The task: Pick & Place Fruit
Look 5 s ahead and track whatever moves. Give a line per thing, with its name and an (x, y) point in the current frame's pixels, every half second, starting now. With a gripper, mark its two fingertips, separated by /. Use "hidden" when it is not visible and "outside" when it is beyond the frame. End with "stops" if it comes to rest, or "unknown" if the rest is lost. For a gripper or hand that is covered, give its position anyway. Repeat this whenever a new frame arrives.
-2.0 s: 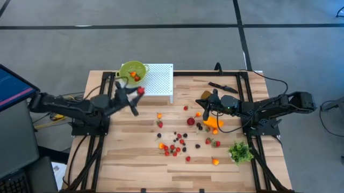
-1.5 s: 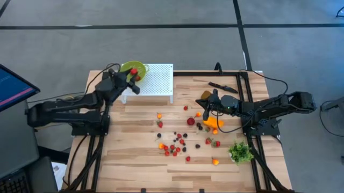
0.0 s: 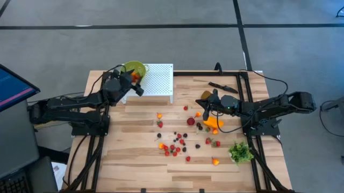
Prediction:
robot's left gripper: (136, 70)/(143, 77) (151, 94)/(154, 104) (158, 120)/(157, 129) (159, 128)/(156, 136) (159, 130)/(157, 138) (160, 133)/(158, 141) (161, 134)/(158, 142) (160, 135)/(159, 139) (160, 135)/(160, 137) stops

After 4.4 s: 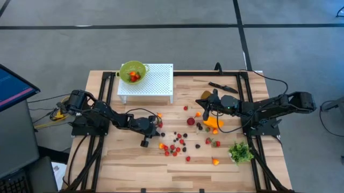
blackberry: (163, 135) (163, 135) (167, 130) (156, 102) (145, 73) (135, 67) (132, 67) (131, 72) (130, 77) stops
robot's left gripper: (160, 136)/(160, 136) (160, 136)/(160, 136) (165, 131)/(165, 131) (158, 104)/(158, 104) (144, 76)/(144, 76) (135, 70)/(135, 70) (132, 69)/(132, 69) (131, 69)/(134, 70) (143, 80)/(145, 82) (158, 112)/(157, 116) (160, 133)/(159, 137)

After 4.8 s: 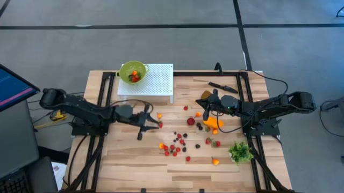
small orange pear: (161, 145) (161, 145) (161, 145) (161, 145) (161, 145) (161, 145) (161, 146) (161, 146) (161, 146) (162, 144) (153, 117)
robot's left gripper: (161, 125)/(160, 129) (160, 140)/(158, 143) (160, 137)/(157, 147) (160, 139)/(157, 149) (163, 141)/(160, 152) (165, 142)/(163, 151) (164, 145)/(163, 149) (164, 144)/(163, 149) (164, 144)/(163, 149) (164, 144)/(163, 149) (159, 114)/(161, 119)

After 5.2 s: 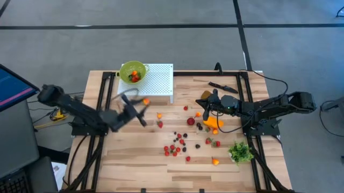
small orange pear: (146, 101) (132, 77) (137, 73) (136, 74) (136, 78) stops
robot's left gripper: (147, 96)/(150, 100) (133, 74)/(137, 77) (137, 71)/(142, 74) (137, 71)/(141, 74) (137, 72)/(144, 76) (155, 102)/(157, 110) (158, 116)/(158, 123) (162, 124)/(160, 130) (162, 122)/(160, 128) (161, 120)/(160, 126) (161, 124)/(160, 130)

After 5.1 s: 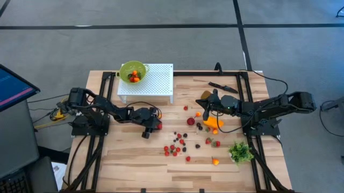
red strawberry: (159, 125) (159, 126) (160, 126) (158, 104) (134, 75) (132, 67) (134, 67) (133, 70) (130, 72) stops
robot's left gripper: (162, 124)/(160, 130) (161, 124)/(160, 129) (162, 125)/(161, 129) (161, 96)/(163, 102) (129, 68)/(135, 71) (129, 63)/(134, 66) (133, 66)/(138, 68) (130, 65)/(137, 69) (141, 76)/(149, 82) (158, 108)/(160, 117) (154, 110)/(157, 118)

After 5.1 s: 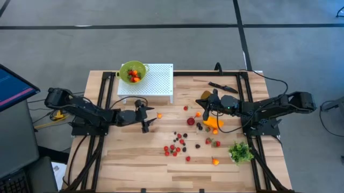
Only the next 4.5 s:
small orange pear: (159, 115) (159, 115) (159, 114) (159, 114) (159, 114) (160, 114) (163, 114) (152, 96) (137, 79) (128, 74)
robot's left gripper: (155, 109)/(157, 118) (156, 108)/(160, 117) (157, 107)/(161, 116) (160, 110)/(163, 119) (160, 112)/(162, 118) (161, 113)/(162, 117) (162, 114)/(163, 118) (158, 93)/(160, 97) (133, 71)/(137, 74) (128, 72)/(133, 74)

